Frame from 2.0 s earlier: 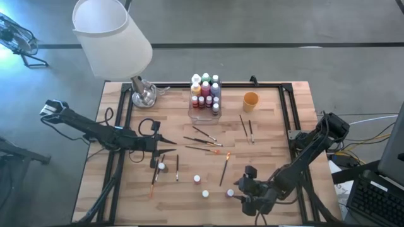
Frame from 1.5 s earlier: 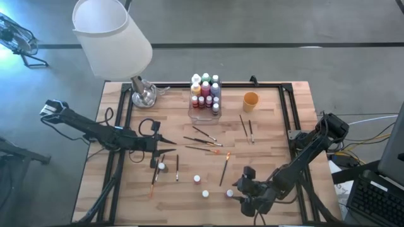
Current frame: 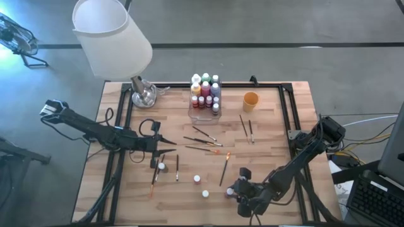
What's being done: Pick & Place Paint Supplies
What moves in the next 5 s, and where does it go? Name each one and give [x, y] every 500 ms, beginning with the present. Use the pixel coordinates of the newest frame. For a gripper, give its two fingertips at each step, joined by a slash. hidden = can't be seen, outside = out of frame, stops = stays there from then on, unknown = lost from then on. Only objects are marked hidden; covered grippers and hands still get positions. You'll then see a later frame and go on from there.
small purple paint bottle with white cap: [229, 194] [227, 182] [224, 170] [218, 152] [211, 125] [207, 112] [207, 109] [208, 106] stops
robot's right gripper: [228, 195]/[228, 190] [228, 195]/[228, 190] [227, 178]/[227, 173] [218, 149]/[219, 144] [208, 123]/[210, 118] [204, 108]/[205, 103] [207, 102]/[209, 99] [204, 104]/[206, 100] [206, 105]/[208, 102] stops

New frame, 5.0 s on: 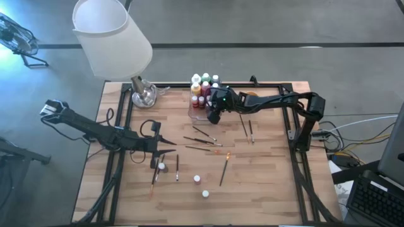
robot's left gripper: [176, 144]/[176, 149] [176, 144]/[176, 149] [176, 144]/[176, 149] [176, 144]/[176, 149] [176, 144]/[176, 149] [176, 144]/[175, 149] [176, 144]/[175, 149] [176, 144]/[175, 149] [176, 143]/[176, 148] [174, 137]/[174, 146] [167, 160]/[167, 169]
robot's right gripper: [206, 107]/[209, 103] [206, 107]/[209, 103] [207, 107]/[209, 103] [208, 105]/[211, 100] [209, 110]/[211, 104] [220, 127]/[220, 126] [249, 142]/[249, 142] [263, 146]/[263, 146] [279, 136]/[279, 136] [292, 129]/[292, 129] [286, 132]/[286, 132]

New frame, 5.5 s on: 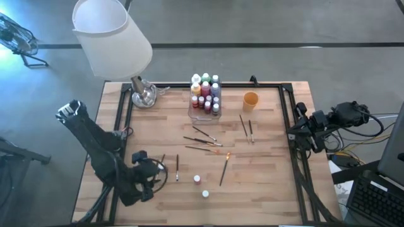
small dark paint bottle with white cap: [163, 168] [163, 168] [163, 168] [163, 168] [163, 168] [163, 166] [164, 166] [164, 165] [164, 165] [169, 154] [174, 140]
robot's left gripper: [159, 172]/[161, 180] [159, 174]/[161, 182] [158, 171]/[160, 179] [158, 165]/[161, 172] [159, 162]/[162, 169] [159, 161]/[163, 167] [161, 159]/[165, 166] [162, 159]/[166, 165] [162, 159]/[166, 165] [163, 158]/[165, 163] [169, 140]/[172, 144]
robot's right gripper: [286, 133]/[286, 132] [285, 130]/[285, 130] [283, 121]/[283, 121] stops

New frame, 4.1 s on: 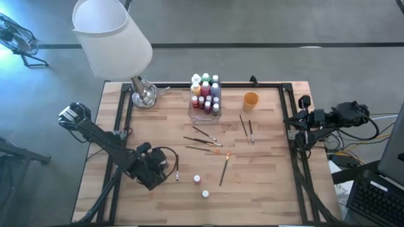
small dark paint bottle with white cap: [164, 165] [170, 151] [175, 137] [181, 123] [188, 108] [196, 105] hidden hidden hidden hidden hidden
robot's left gripper: [163, 159]/[166, 164] [164, 157]/[166, 161] [170, 136]/[174, 140] [184, 114]/[188, 118] [188, 100]/[192, 103] [194, 100]/[198, 103] [201, 103]/[204, 106] [199, 103]/[202, 106] [198, 103]/[201, 106] [202, 103]/[205, 106] [201, 102]/[205, 106]

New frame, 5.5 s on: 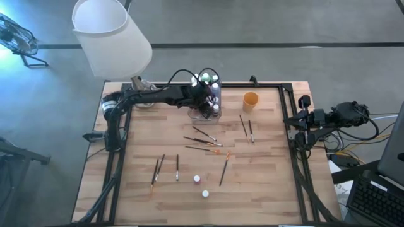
robot's left gripper: [202, 100]/[207, 104] [210, 103]/[213, 108] [215, 109]/[215, 110] [216, 114]/[216, 114] [216, 113]/[216, 113] [216, 109]/[216, 109] [215, 112]/[215, 112] stops

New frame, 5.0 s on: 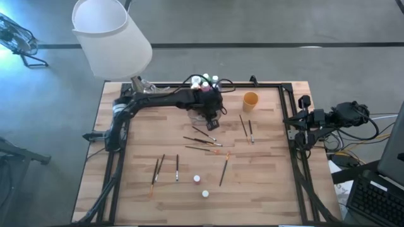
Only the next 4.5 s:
robot's left gripper: [214, 114]/[214, 114] [207, 125]/[208, 127] [190, 162]/[189, 172] [189, 171]/[188, 181] [191, 175]/[190, 184] [193, 175]/[193, 184] [196, 173]/[196, 182] [196, 174]/[196, 183] stops

